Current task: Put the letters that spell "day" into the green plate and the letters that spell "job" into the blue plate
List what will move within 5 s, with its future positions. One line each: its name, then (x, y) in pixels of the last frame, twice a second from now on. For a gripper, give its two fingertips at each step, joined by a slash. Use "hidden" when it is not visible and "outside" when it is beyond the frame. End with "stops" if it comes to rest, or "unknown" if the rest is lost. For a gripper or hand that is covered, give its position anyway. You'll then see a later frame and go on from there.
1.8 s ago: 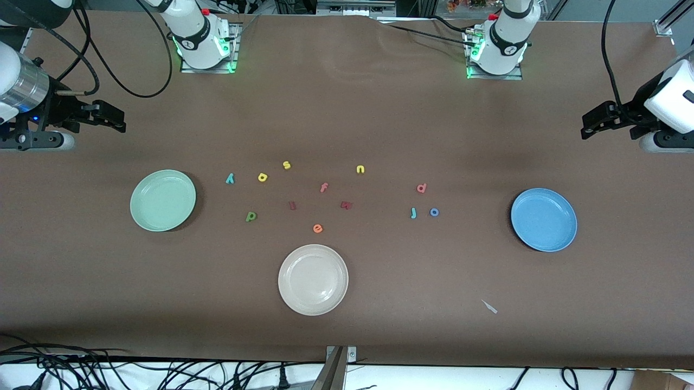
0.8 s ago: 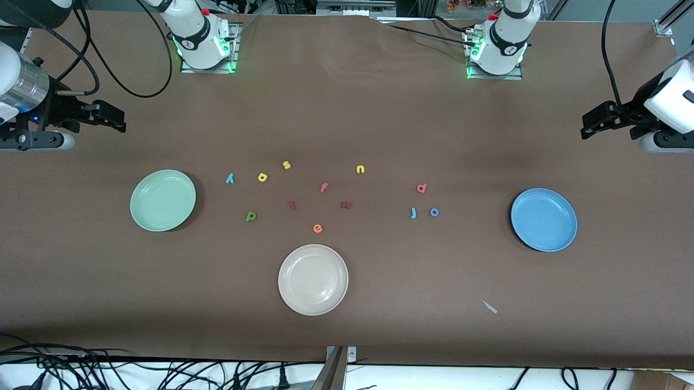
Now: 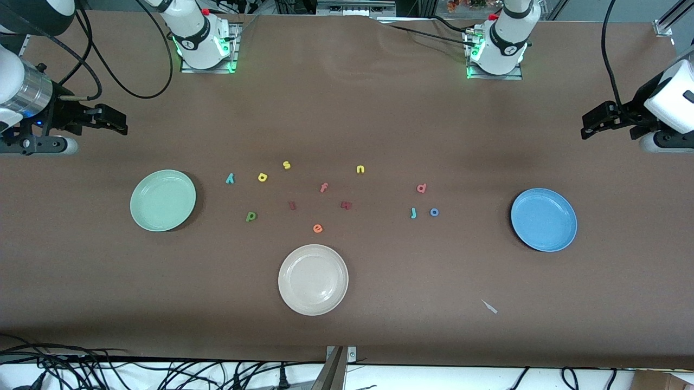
robot's left gripper: (584, 134)/(629, 134) (584, 134)/(629, 134) (584, 134)/(629, 134) (580, 133)/(626, 134) (568, 131)/(613, 134) stops
robot's right gripper: (83, 132)/(125, 131) (85, 133)/(126, 132) (89, 137)/(130, 136) (99, 135)/(139, 133) (120, 130)/(160, 131) (147, 123)/(186, 125) (158, 126)/(197, 128) (174, 138)/(210, 140) (195, 154)/(226, 156) (207, 166)/(236, 169) (211, 176)/(239, 177)

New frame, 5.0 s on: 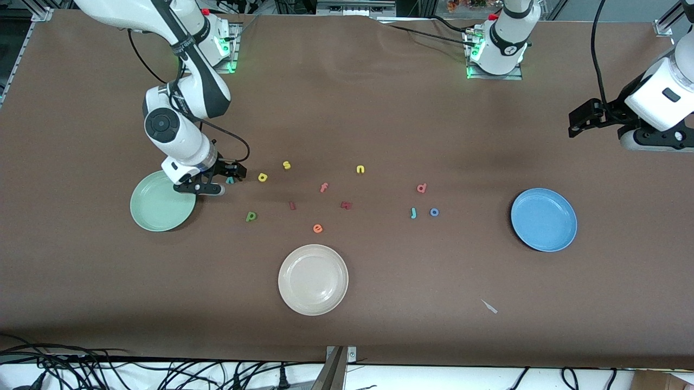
robot's left gripper: (572, 132)/(617, 134) (570, 132)/(615, 134) (568, 131)/(613, 133) (567, 132)/(612, 134) (558, 142)/(602, 145) (546, 139)/(591, 144) (533, 139)/(577, 146) (477, 173)/(516, 180) (451, 182)/(484, 187) (444, 174)/(475, 180) (426, 182)/(454, 189)
robot's right gripper: (212, 177)/(240, 178) (213, 180)/(239, 182) (215, 180)/(239, 182) (220, 181)/(237, 182) (226, 180)/(238, 181) (228, 181)/(235, 181) (226, 181)/(233, 182) (202, 191)/(209, 191) (169, 198)/(177, 197) (163, 200)/(189, 198) (203, 186)/(232, 191)

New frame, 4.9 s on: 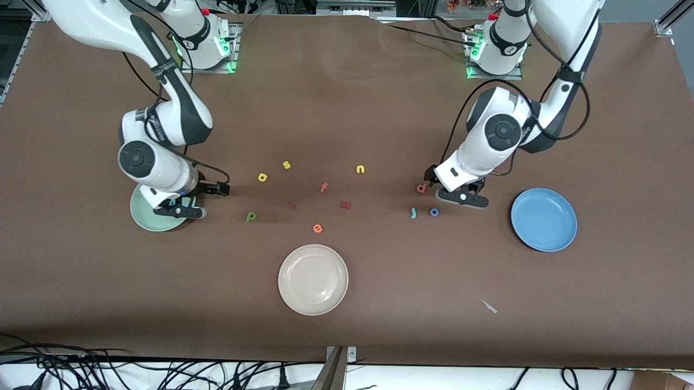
red letter b: (422, 188) hidden hidden hidden hidden hidden hidden hidden hidden hidden (554, 216)
robot's left gripper: (431, 183)/(460, 190) (412, 175)/(438, 183) (407, 176)/(432, 184) (411, 182)/(431, 187) (414, 184)/(428, 188) (419, 189)/(427, 191) (448, 200)/(457, 203) (522, 209)/(531, 212) (514, 211)/(531, 217) (472, 209)/(490, 216) (416, 204)/(434, 210)
robot's right gripper: (196, 190)/(224, 193) (227, 174)/(253, 181) (239, 169)/(264, 176) (243, 170)/(268, 176) (246, 171)/(271, 176) (249, 174)/(273, 179) (252, 175)/(271, 179) (254, 177)/(267, 179) (255, 177)/(267, 179) (257, 177)/(265, 179) (253, 178)/(261, 180)

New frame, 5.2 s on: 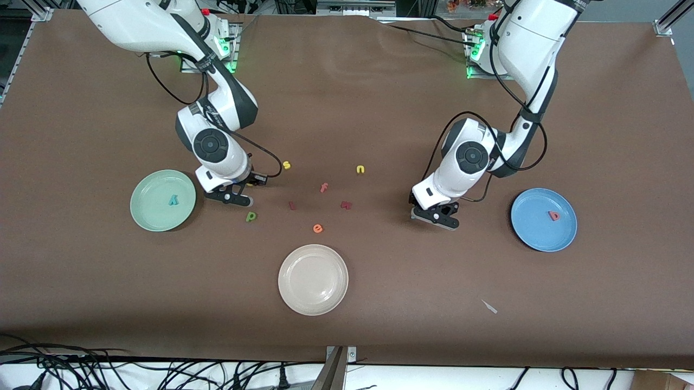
robot's left gripper: (416, 207)/(433, 213) (423, 211)/(440, 217) (423, 210)/(441, 216) (425, 210)/(440, 216) (433, 213)/(441, 216) (502, 227)/(511, 230) (531, 221)/(544, 226) (477, 215)/(498, 224) (411, 206)/(432, 210) (406, 208)/(426, 212) (409, 210)/(425, 213)
robot's right gripper: (246, 181)/(254, 183) (205, 192)/(214, 193) (168, 196)/(178, 195) (170, 199)/(199, 197) (202, 201)/(232, 206) (227, 207)/(254, 217) (235, 209)/(260, 220) (239, 210)/(262, 220) (242, 210)/(262, 220) (246, 212)/(259, 218) (249, 214)/(256, 217)

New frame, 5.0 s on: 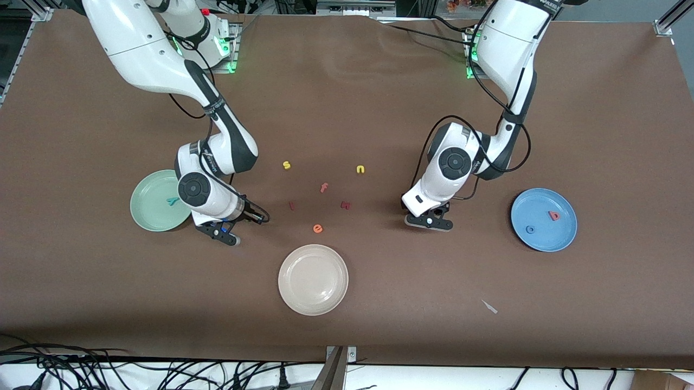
teal letter j: hidden hidden hidden (510, 232) hidden hidden (544, 205) stops
robot's left gripper: (409, 210)/(425, 213) (412, 211)/(423, 213) (428, 220)/(432, 221) (512, 228)/(517, 229) (523, 201)/(535, 205) (521, 199)/(549, 208) (525, 156)/(561, 169) (560, 97)/(603, 110) (589, 107)/(632, 116) (583, 100)/(625, 105) (592, 98)/(634, 101)
robot's right gripper: (249, 214)/(256, 217) (248, 216)/(255, 219) (225, 211)/(233, 213) (198, 199)/(206, 200) (169, 197)/(178, 196) (161, 195)/(188, 192) (165, 180)/(198, 176) (145, 156)/(183, 152) (100, 120)/(144, 116) (72, 111)/(116, 111) (67, 116)/(110, 117)

